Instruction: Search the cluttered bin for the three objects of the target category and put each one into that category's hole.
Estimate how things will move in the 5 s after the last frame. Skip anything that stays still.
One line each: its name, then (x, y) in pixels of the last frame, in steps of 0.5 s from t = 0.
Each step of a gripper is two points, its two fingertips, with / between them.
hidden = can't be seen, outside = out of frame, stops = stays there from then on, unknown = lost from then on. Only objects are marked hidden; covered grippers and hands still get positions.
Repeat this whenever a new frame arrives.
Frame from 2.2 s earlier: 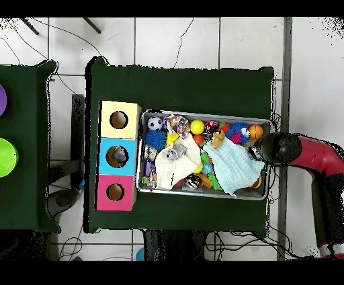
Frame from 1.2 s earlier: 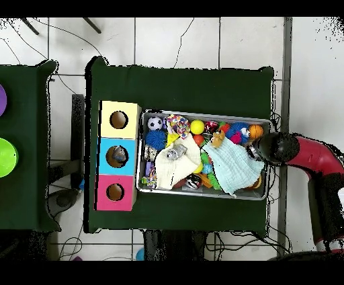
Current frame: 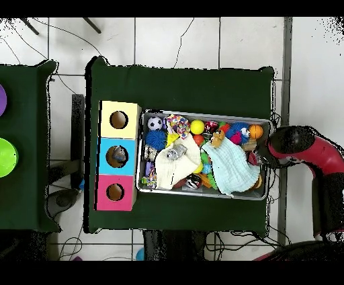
plastic-wrapped blue toy: (254, 154) (254, 154) (254, 154) (254, 154) (254, 153) (257, 153) (263, 151) (263, 143) (256, 122) (244, 107) (216, 92)
gripper: (245, 162)/(253, 159) (246, 160)/(253, 157) (250, 156)/(250, 156) (250, 155)/(250, 155) (250, 154)/(251, 154) (258, 151)/(258, 151) (268, 147)/(269, 146) (272, 140)/(272, 139) (267, 122)/(267, 122) (256, 104)/(256, 104) (235, 93)/(236, 92)

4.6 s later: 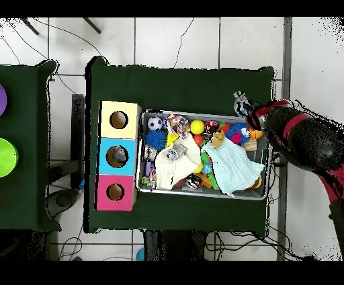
plastic-wrapped blue toy: (242, 104) (210, 89) (185, 87) (165, 87) (144, 90) (130, 92) (137, 95) (150, 97) (151, 98) (138, 100) (137, 99)
gripper: (251, 101)/(251, 101) (225, 88)/(225, 88) (195, 85)/(195, 85) (173, 86)/(174, 85) (157, 89)/(157, 88) (135, 92)/(136, 92) (145, 97)/(145, 97) (157, 98)/(158, 98) (161, 97)/(161, 97) (144, 101)/(145, 101) (142, 99)/(143, 99)

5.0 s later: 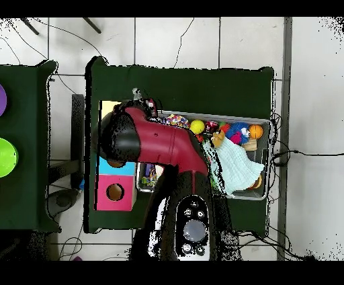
plastic-wrapped blue toy: (137, 99) hidden hidden hidden hidden hidden hidden hidden (116, 153) (113, 162) (115, 166)
gripper: (142, 99)/(143, 99) (145, 119)/(146, 119) (141, 137)/(141, 137) (131, 134)/(132, 134) (127, 132)/(127, 132) (127, 135)/(127, 135) (128, 132)/(128, 132) (127, 132)/(127, 132) (120, 143)/(121, 143) (116, 150)/(116, 150) (119, 157)/(119, 157)

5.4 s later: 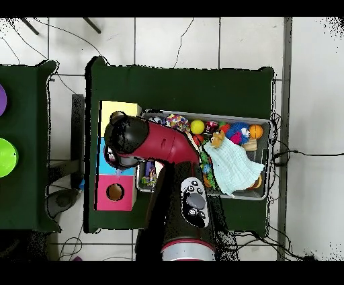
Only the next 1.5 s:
plastic-wrapped blue toy: (118, 167) (120, 164) (121, 160) (120, 159)
gripper: (122, 157)/(122, 157) (123, 156)/(124, 156) (125, 149)/(126, 149) (125, 147)/(126, 147)

